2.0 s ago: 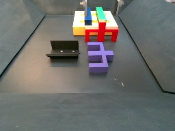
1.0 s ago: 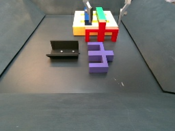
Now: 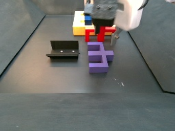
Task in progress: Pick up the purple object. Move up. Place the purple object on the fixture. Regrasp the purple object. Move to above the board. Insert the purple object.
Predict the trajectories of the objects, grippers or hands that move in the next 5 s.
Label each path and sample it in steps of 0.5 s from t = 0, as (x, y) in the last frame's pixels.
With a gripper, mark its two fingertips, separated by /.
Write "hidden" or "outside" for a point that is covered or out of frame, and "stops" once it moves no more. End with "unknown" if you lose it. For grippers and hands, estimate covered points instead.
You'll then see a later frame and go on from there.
purple three-pronged block: (100, 57) (100, 57) (100, 57) (100, 57) (100, 57) (100, 57) (100, 56) (100, 56) (99, 55) (100, 54) (100, 45)
gripper: (97, 34)/(111, 44) (101, 40)/(110, 52) (102, 41)/(109, 53) (106, 44)/(110, 56) (108, 47)/(112, 59) (108, 50)/(111, 62) (109, 53)/(110, 58) (110, 53)/(111, 59) (109, 52)/(110, 57) (109, 51)/(110, 57) (110, 42)/(112, 47)

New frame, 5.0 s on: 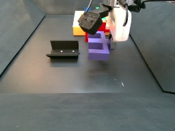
purple three-pronged block: (100, 45) (94, 39) (92, 32) (91, 30) (91, 27) (90, 25) (87, 25) (82, 25) (75, 27) (69, 29) (63, 32)
gripper: (110, 42)/(112, 47) (104, 35)/(107, 40) (98, 24)/(103, 29) (95, 19)/(101, 24) (92, 17)/(100, 21) (90, 16)/(99, 18) (84, 15)/(92, 17) (78, 15)/(87, 14) (69, 14)/(78, 13) (62, 17)/(71, 16) (56, 20)/(66, 19)

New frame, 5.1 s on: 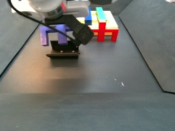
purple three-pronged block: (62, 33) (60, 41) (62, 42) (63, 44) stops
gripper: (55, 20)/(65, 20) (55, 27)/(64, 28) (57, 30)/(66, 30) (52, 30)/(72, 31) (51, 29)/(71, 30) (52, 28)/(71, 29) (51, 28)/(71, 28) (51, 27)/(71, 27) (51, 28)/(72, 28) (50, 31)/(71, 32) (52, 35)/(72, 35)

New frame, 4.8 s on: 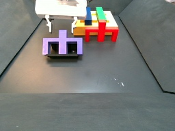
purple three-pronged block: (63, 44) (63, 44) (62, 43) (64, 43) (65, 42) (63, 24) hidden hidden hidden hidden hidden
gripper: (51, 32)/(71, 33) (53, 35)/(72, 36) (58, 35)/(67, 35) (59, 34)/(68, 34) (62, 35)/(70, 35) (60, 20)/(69, 20) outside outside outside outside outside

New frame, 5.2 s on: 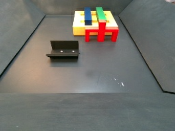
purple three-pronged block: hidden hidden (93, 0) (92, 1) (91, 1) (92, 3) (94, 4) (94, 7) stops

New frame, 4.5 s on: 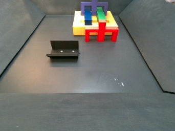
purple three-pronged block: (94, 8) (94, 7) (94, 7) (94, 7) (94, 7) (94, 7) (94, 5) (94, 7) (94, 7) (94, 5) (94, 4)

